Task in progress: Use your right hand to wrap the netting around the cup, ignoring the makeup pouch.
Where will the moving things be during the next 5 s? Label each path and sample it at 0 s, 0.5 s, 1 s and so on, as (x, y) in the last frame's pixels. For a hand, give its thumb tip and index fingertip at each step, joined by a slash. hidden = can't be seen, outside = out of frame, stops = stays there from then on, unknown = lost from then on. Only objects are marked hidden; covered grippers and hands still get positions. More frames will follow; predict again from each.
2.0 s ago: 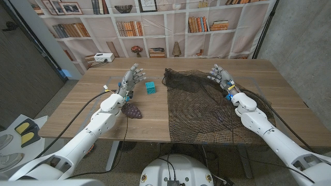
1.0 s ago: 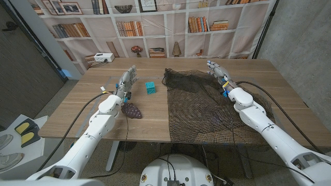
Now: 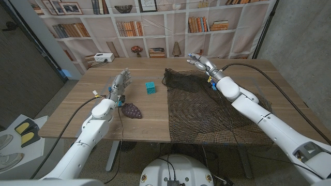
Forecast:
right robot hand: (187, 61)/(188, 54) (174, 64)/(174, 56) (165, 68)/(164, 59) (159, 72)/(157, 63) (156, 79)/(152, 67) (156, 83)/(150, 71) (155, 86)/(149, 76) (154, 89)/(147, 79) (153, 90)/(146, 81) stops

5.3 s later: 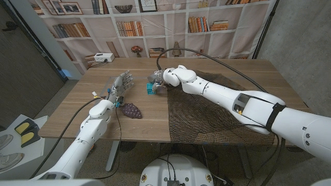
teal square cup: (152, 88) (154, 85) (160, 79) (169, 75) (179, 72) (190, 72) (200, 74) (208, 79) (214, 85) (215, 89) (214, 93)
left robot hand: (129, 71)/(132, 75) (129, 70)/(133, 75) (131, 69)/(134, 73) (132, 69)/(135, 73) (133, 68)/(136, 72) (135, 67)/(137, 71) (137, 66)/(140, 71) (140, 66)/(142, 70) stops
right robot hand: (154, 91)/(148, 82) (155, 87)/(152, 78) (160, 81)/(159, 72) (169, 76)/(168, 68) (179, 72)/(180, 65) (189, 72)/(191, 65) (199, 75)/(202, 68) (206, 79)/(210, 73) (212, 85)/(216, 78) (213, 89)/(217, 83) (212, 92)/(216, 86)

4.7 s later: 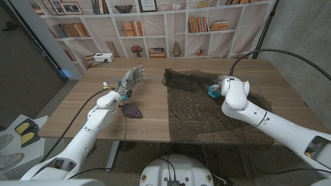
left robot hand: (142, 66)/(144, 69) (142, 65)/(144, 69) (142, 65)/(144, 69) (142, 65)/(144, 69) (141, 66)/(143, 70) (139, 66)/(142, 70) (137, 66)/(140, 70) (136, 66)/(139, 70) stops
right robot hand: (213, 91)/(217, 84) (212, 93)/(216, 87) (208, 91)/(214, 86) (204, 90)/(212, 84) (198, 78)/(203, 72) (186, 71)/(190, 64) (175, 70)/(179, 61) (169, 71)/(171, 61) (167, 73)/(166, 63) (167, 75)/(166, 66) (168, 76)/(166, 69)

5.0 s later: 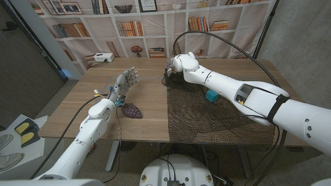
black mesh netting: (215, 110) (215, 110) (215, 110) (215, 111) (215, 111) (215, 110) (215, 110) (218, 111) (222, 113) (223, 116) (224, 117)
left robot hand: (134, 67)/(138, 71) (134, 67)/(138, 71) (135, 66)/(138, 71) (136, 66)/(139, 70) (137, 66)/(140, 70) (138, 66)/(141, 70) (140, 65)/(143, 69) (142, 64)/(145, 68) (145, 63)/(148, 68) (148, 63)/(151, 67) (150, 63)/(153, 67)
right robot hand: (168, 76)/(166, 69) (170, 80)/(168, 72) (171, 81)/(170, 74) (173, 81)/(171, 75) (175, 79)/(173, 73) (181, 71)/(177, 65) (192, 66)/(189, 59) (207, 68)/(204, 62) (219, 74)/(217, 68) (227, 82)/(227, 76) (232, 88)/(233, 83)

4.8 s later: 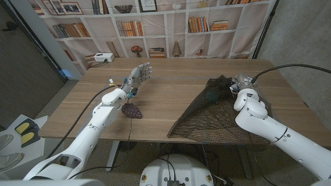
right robot hand: (233, 86)/(233, 81) (231, 91)/(234, 87) (231, 95)/(235, 91) (232, 98)/(236, 93) (233, 96)/(241, 96) (243, 100)/(253, 104) (253, 110)/(270, 116) (252, 115)/(273, 124) (249, 118)/(273, 130) (252, 123)/(269, 132) (257, 126)/(265, 132)

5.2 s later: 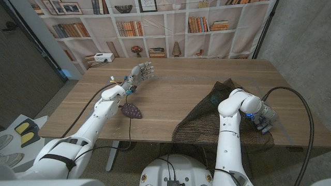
black mesh netting: (227, 121) (225, 120) (223, 118) (220, 116) (216, 114) (212, 113) (209, 113) (205, 113) (203, 114) stops
left robot hand: (151, 63)/(154, 67) (150, 63)/(153, 67) (149, 63)/(151, 67) (148, 63)/(151, 67) (147, 63)/(149, 67) (146, 64)/(148, 68) stops
right robot hand: (259, 127)/(263, 132) (253, 117)/(257, 119) (248, 108)/(251, 106) (243, 97)/(246, 90) (238, 83)/(242, 78) (227, 75)/(229, 70) (214, 74)/(215, 68) (203, 77)/(203, 72) (195, 82)/(194, 77) (187, 85)/(188, 79) (186, 82)/(189, 75)

